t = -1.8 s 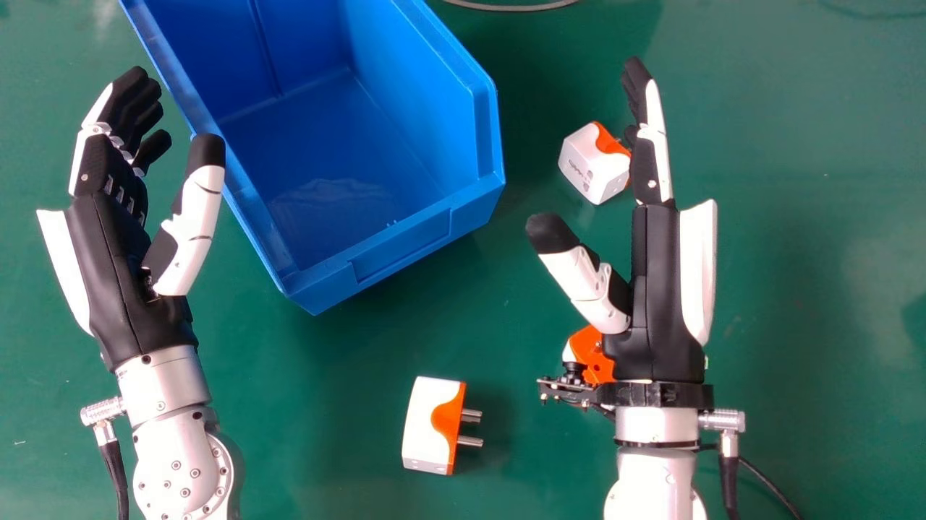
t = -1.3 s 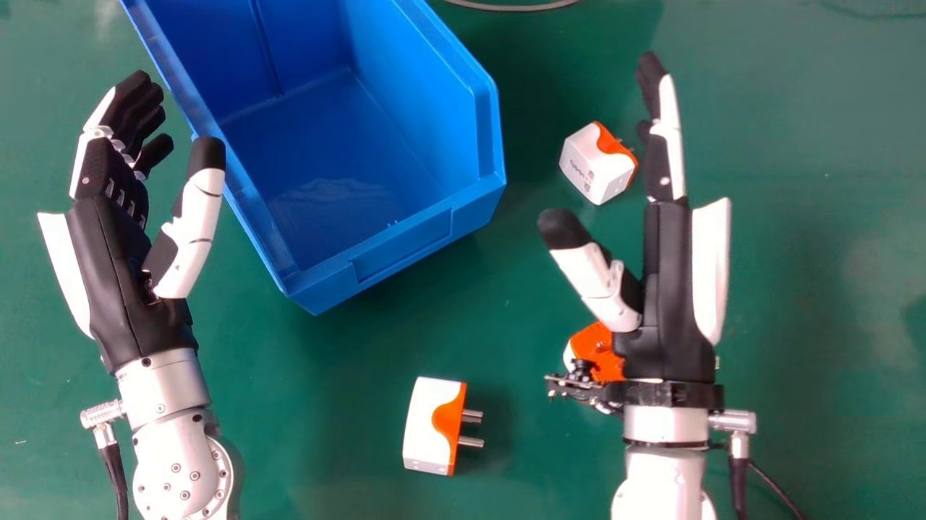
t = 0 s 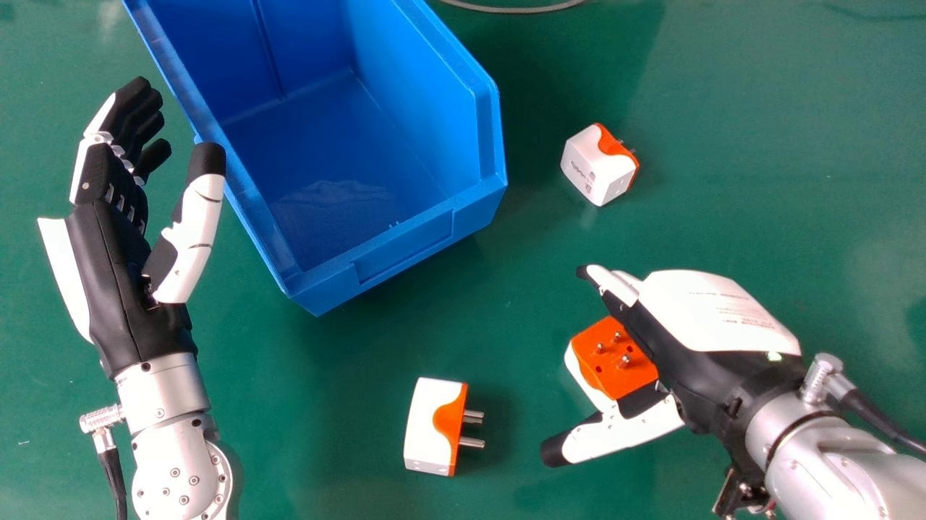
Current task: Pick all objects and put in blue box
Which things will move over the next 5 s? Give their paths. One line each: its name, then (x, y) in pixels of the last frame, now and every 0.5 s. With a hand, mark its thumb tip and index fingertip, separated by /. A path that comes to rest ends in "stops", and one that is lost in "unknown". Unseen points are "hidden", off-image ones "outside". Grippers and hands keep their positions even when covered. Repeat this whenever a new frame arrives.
white and orange plug adapter: (609, 364) (609, 364) (609, 364) (607, 363) (606, 363) (606, 363) (603, 378) (595, 399) (586, 383) (574, 354) (572, 328)
right robot hand: (547, 454)/(582, 272) (552, 454)/(579, 269) (550, 461)/(574, 281) (547, 451)/(570, 275) (550, 441)/(567, 271) (557, 439)/(565, 277) (568, 428)/(563, 313) (554, 429)/(554, 343) (543, 411)/(549, 330) (530, 380)/(541, 299) (525, 352)/(542, 272)

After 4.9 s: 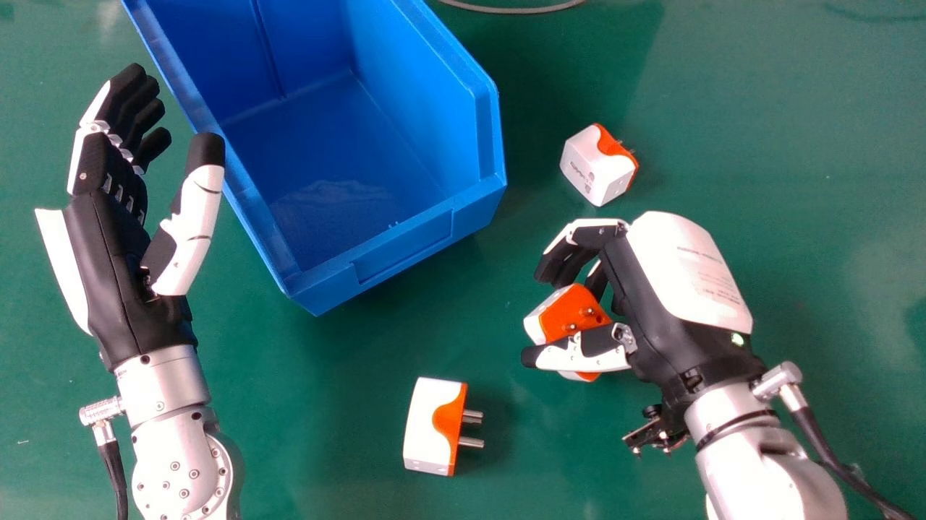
white and orange plug adapter: (572, 332) (572, 309) (561, 293) (526, 241) (475, 166) (369, 96) (323, 86) (391, 163) (383, 153) stops
left robot hand: (208, 139)/(137, 68) (205, 139)/(133, 69) (204, 139)/(135, 71) (204, 140)/(133, 71) (203, 139)/(131, 68) (203, 135)/(129, 65) (204, 130)/(128, 59) (204, 123)/(127, 51) (201, 116)/(122, 42) (204, 119)/(127, 47) (207, 123)/(132, 53)
right robot hand: (525, 357)/(541, 277) (524, 332)/(547, 253) (512, 321)/(540, 241) (476, 276)/(500, 192) (427, 213)/(447, 118) (329, 153)/(328, 54) (277, 129)/(256, 35) (313, 156)/(278, 81) (314, 144)/(279, 66) (320, 65)/(304, 18) (374, 0)/(386, 0)

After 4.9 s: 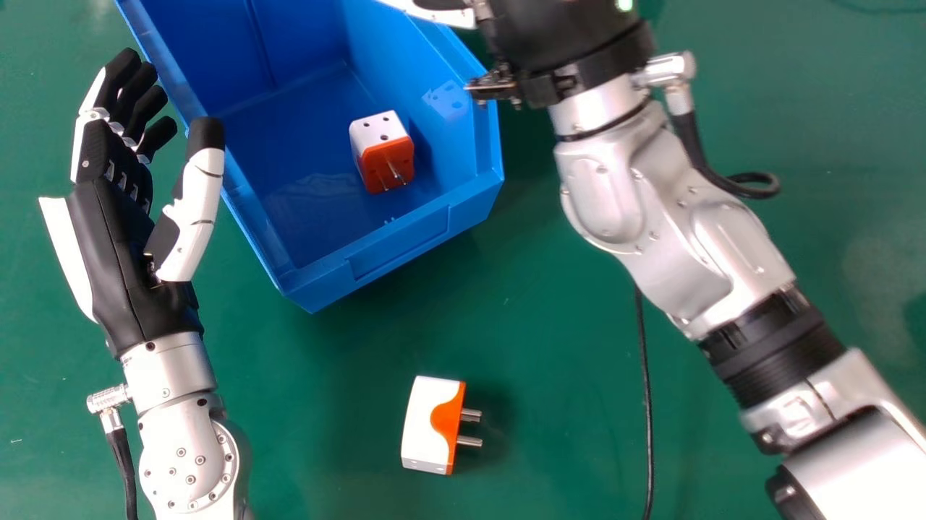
right robot hand: (362, 0)/(369, 0) (422, 0)/(456, 0) (485, 0)/(528, 0) (526, 0)/(564, 0) (567, 0)/(600, 0) (567, 52)/(583, 0) (569, 116)/(566, 0) (567, 173)/(555, 17) (564, 213)/(547, 45) (574, 229)/(543, 71) (596, 234)/(552, 76)

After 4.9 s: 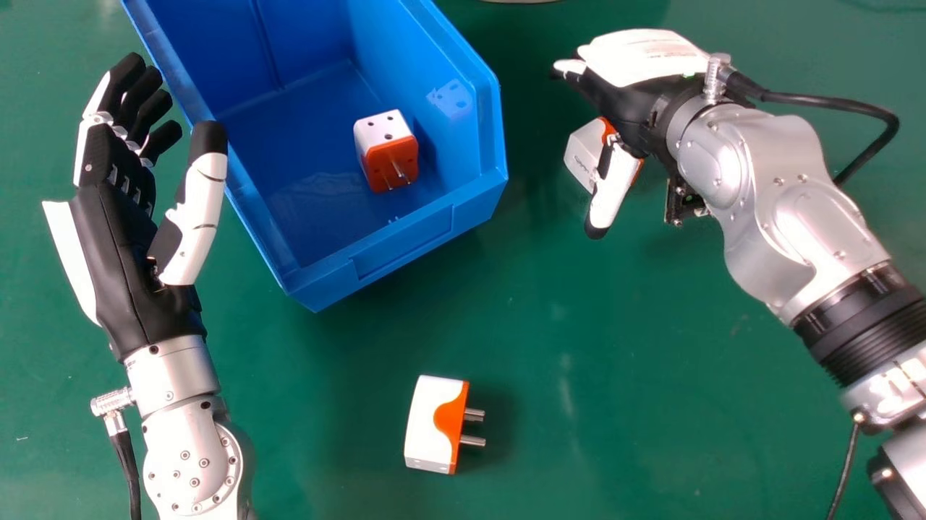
right robot hand: (593, 233)/(554, 72) (609, 239)/(545, 90) (625, 246)/(537, 107) (647, 228)/(558, 97) (644, 224)/(557, 98) (639, 240)/(556, 124) (639, 241)/(550, 128) (640, 241)/(550, 127) (641, 240)/(551, 124) (639, 236)/(552, 124) (623, 219)/(556, 122)

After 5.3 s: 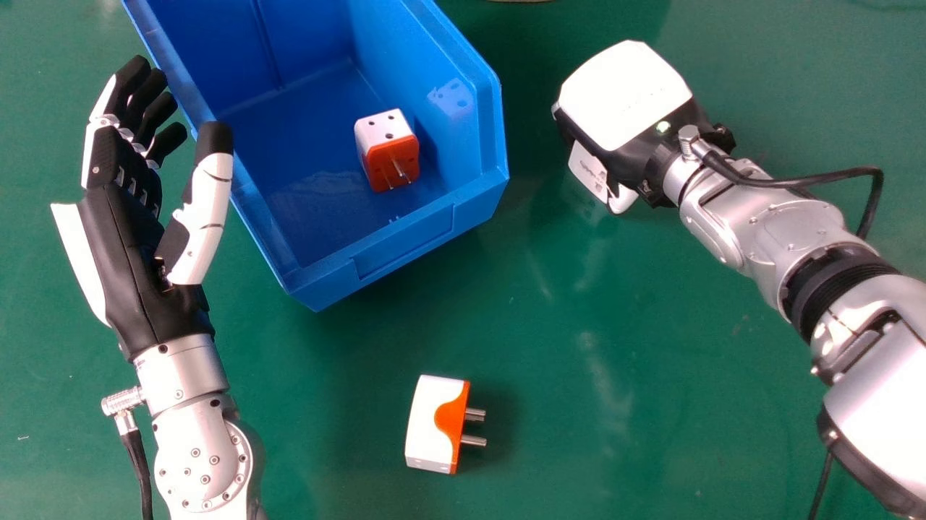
white and orange plug adapter: (606, 160) (596, 147) (585, 134) (574, 121) (564, 91) (546, 68) (528, 45) (509, 22) (467, 31) (425, 40) (393, 86)
right robot hand: (613, 208)/(558, 121) (598, 196)/(553, 109) (583, 185)/(547, 97) (567, 173)/(541, 85) (556, 149)/(534, 52) (534, 127)/(513, 35) (512, 105)/(491, 17) (491, 84)/(470, 0) (456, 97)/(426, 0) (421, 110)/(382, 0) (395, 152)/(349, 44)

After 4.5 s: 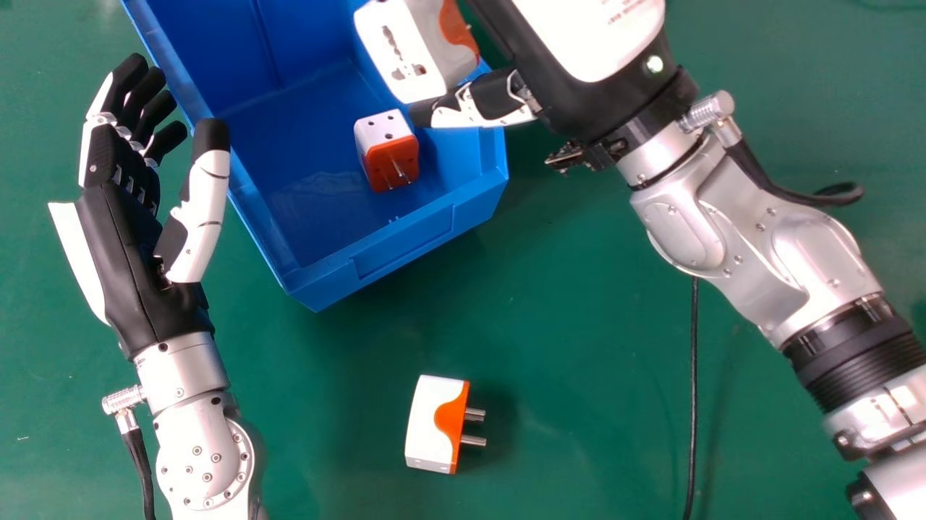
white and orange plug adapter: (386, 150) (386, 150) (386, 150) hidden hidden hidden hidden hidden hidden hidden (405, 149)
white and orange plug adapter: (417, 43) (391, 89) (388, 132) (384, 148) (376, 150) (367, 147) (356, 162) (368, 167) (352, 190) (326, 218) (326, 218)
right robot hand: (412, 113)/(372, 0) (394, 155)/(347, 47) (395, 194)/(344, 99) (393, 207)/(340, 120) (387, 206)/(332, 122) (379, 201)/(324, 119) (368, 216)/(309, 137) (385, 218)/(317, 144) (396, 214)/(297, 111) (384, 203)/(272, 50) (372, 193)/(337, 0)

